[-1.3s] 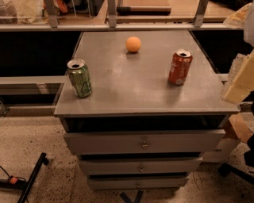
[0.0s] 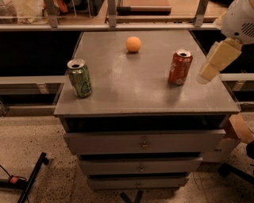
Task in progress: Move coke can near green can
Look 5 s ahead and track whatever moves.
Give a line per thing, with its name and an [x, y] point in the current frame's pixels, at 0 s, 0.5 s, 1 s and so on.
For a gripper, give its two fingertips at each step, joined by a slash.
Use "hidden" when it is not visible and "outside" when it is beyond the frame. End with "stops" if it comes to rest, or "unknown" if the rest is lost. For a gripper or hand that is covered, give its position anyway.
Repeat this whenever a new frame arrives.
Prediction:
red coke can: [180, 67] [180, 67] [180, 67] [180, 67] [180, 67] [180, 67] [180, 67] [180, 67] [176, 70] [174, 70] [170, 65]
robot gripper: [202, 80]/[214, 24] [197, 78]/[211, 30] [193, 75]/[208, 34] [187, 75]/[205, 37] [182, 76]/[202, 40] [178, 79]/[198, 43] [174, 81]/[193, 45] [173, 80]/[189, 48] [173, 74]/[181, 58] [172, 73]/[179, 59] [168, 69]/[174, 55]

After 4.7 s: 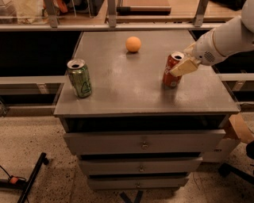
red coke can: [174, 70] [168, 63] [156, 61] [142, 62] [129, 63] [123, 64] [118, 67] [114, 71] [110, 74] [110, 75] [109, 76]
robot gripper: [172, 73]/[179, 59] [166, 67]/[172, 53] [155, 65]/[160, 51] [142, 66]/[145, 51] [128, 67]/[129, 52] [123, 69]/[123, 54] [119, 72]/[119, 57] [115, 75]/[114, 60] [111, 79]/[110, 63] [112, 85]/[109, 54] [114, 91]/[107, 44]

